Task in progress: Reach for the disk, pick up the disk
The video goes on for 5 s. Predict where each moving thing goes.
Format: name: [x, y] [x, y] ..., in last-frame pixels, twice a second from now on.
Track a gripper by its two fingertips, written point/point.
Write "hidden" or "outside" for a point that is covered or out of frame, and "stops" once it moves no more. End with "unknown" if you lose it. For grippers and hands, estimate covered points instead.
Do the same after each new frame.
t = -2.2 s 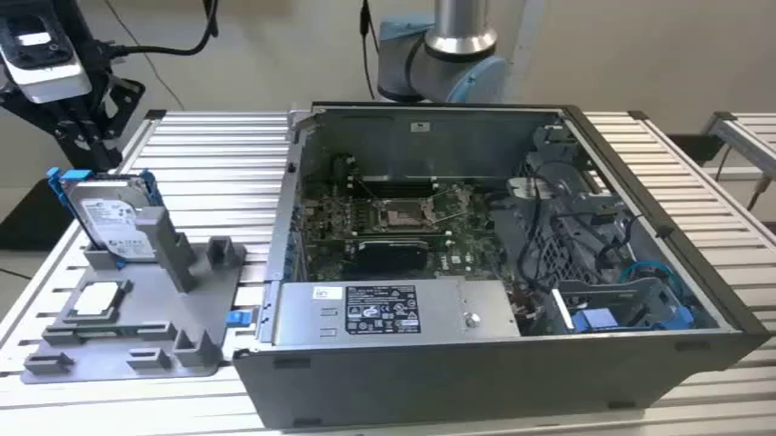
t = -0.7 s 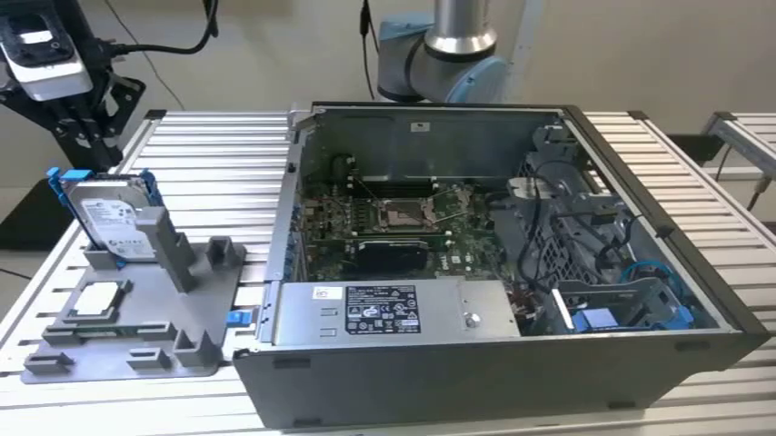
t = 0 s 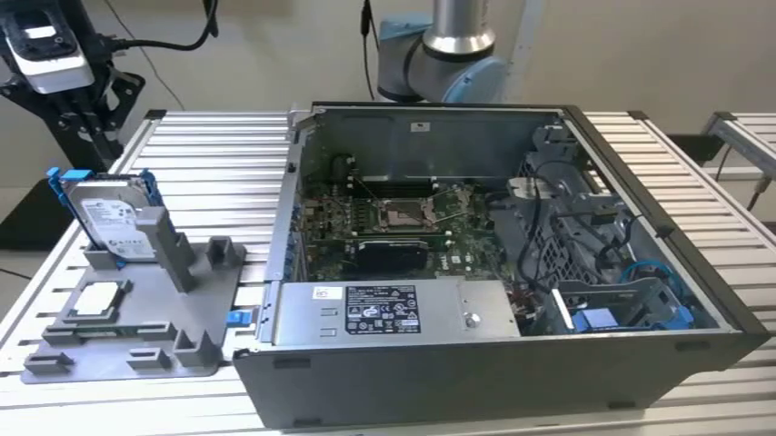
gripper: [116, 158]/[116, 158] [106, 154]/[106, 154] [93, 154]/[93, 154] [88, 156]/[88, 156] [80, 162]/[80, 162] [73, 164]/[73, 164] stops

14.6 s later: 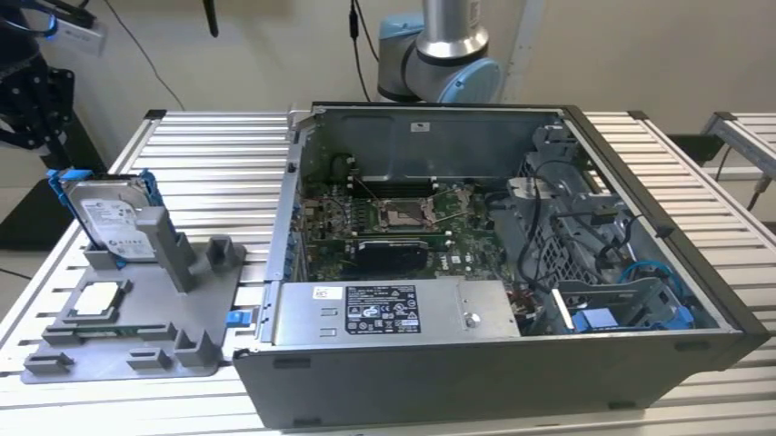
gripper: [63, 169]/[63, 169] [65, 168]/[65, 168] [67, 165]/[67, 165] [84, 136]/[36, 179] [84, 136]/[36, 179] [84, 136]/[36, 179] [85, 135]/[37, 179] [88, 137]/[42, 180] [91, 143]/[48, 186] [93, 149]/[54, 193] [94, 152]/[57, 196]

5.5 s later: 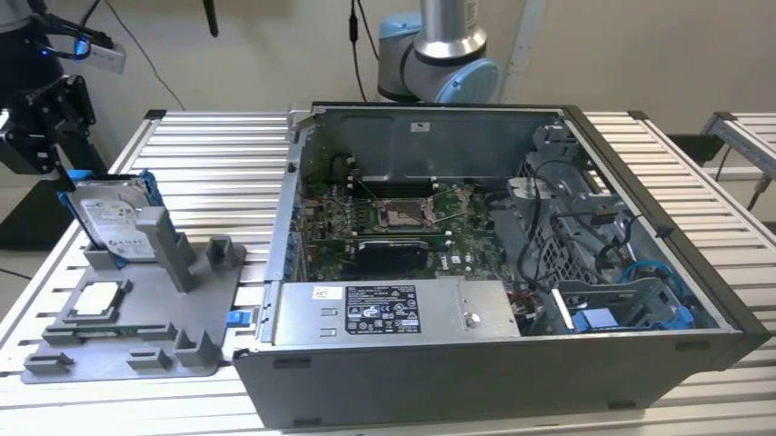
gripper: [94, 152]/[57, 196] [97, 157]/[60, 201] [100, 163]/[65, 207] [105, 168]/[72, 212] [109, 174]/[76, 218] [111, 179]/[80, 224] [114, 184]/[83, 228] stops

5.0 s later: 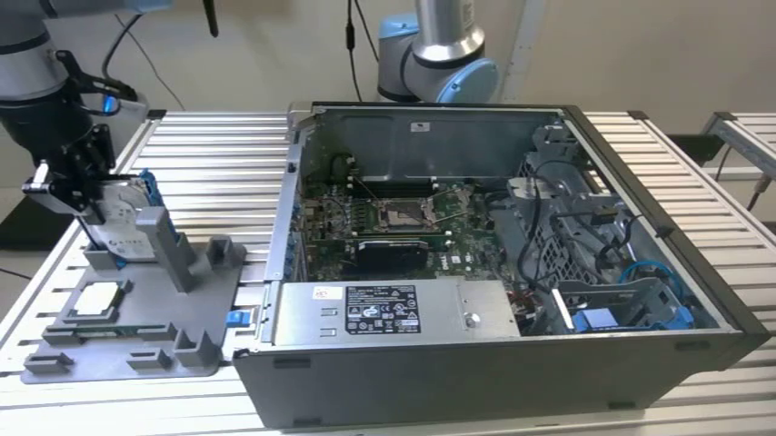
hard disk in blue caddy: [115, 217] [115, 217] [115, 217] [116, 216] [116, 216] [116, 216] [116, 216] [116, 214] [114, 210] [112, 205] [110, 201]
gripper: [116, 188]/[86, 232] [118, 190]/[89, 235] [116, 200]/[96, 230] [109, 219]/[109, 219] [109, 219]/[109, 219] [109, 219]/[109, 219] [109, 219]/[109, 219] [109, 219]/[109, 219] [107, 216]/[107, 216] [104, 210]/[104, 210] [100, 204]/[100, 204]

